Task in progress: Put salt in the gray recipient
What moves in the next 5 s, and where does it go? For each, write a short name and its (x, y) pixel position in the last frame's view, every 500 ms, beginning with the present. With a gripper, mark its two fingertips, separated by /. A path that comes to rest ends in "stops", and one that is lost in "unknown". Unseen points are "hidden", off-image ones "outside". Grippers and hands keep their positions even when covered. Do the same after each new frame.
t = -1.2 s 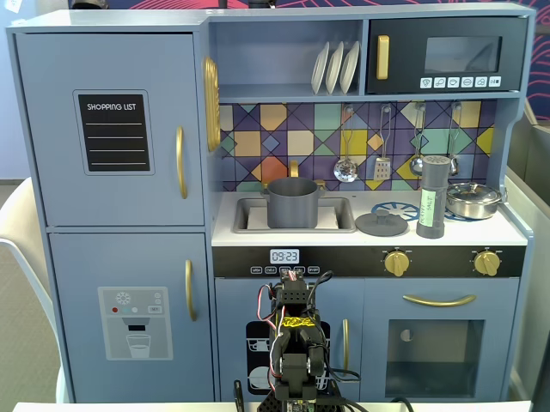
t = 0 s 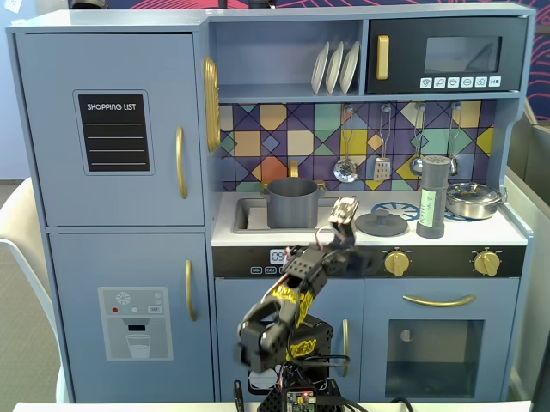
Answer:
gray salt shaker with green label: (433, 197) (433, 197) (433, 197) (432, 196) (418, 180) (359, 153) (287, 149) (267, 149) (264, 143) (270, 143) (277, 140)
black robot gripper: (378, 259)/(370, 257) (420, 214)/(403, 214) (445, 201)/(419, 203) (454, 194)/(422, 194) (437, 174)/(408, 173) (369, 147)/(354, 154) (295, 138)/(288, 161) (284, 141)/(267, 162) (281, 137)/(263, 157) (285, 136)/(269, 156) (290, 131)/(279, 154)

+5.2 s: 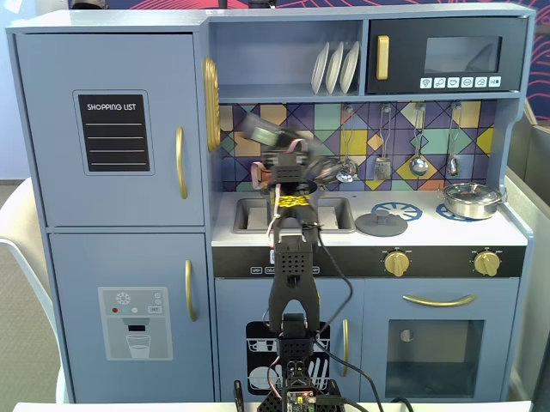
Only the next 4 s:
gray salt shaker with green label: (280, 139) (381, 171) (434, 194) (436, 188) (435, 197) stops
black robot gripper: (292, 129)/(283, 153) (398, 163)/(375, 172) (454, 185)/(423, 186) (455, 181)/(423, 182) (455, 190)/(423, 192) (450, 199)/(421, 198) (423, 225)/(403, 220) (371, 248)/(357, 245) (319, 271)/(311, 270)

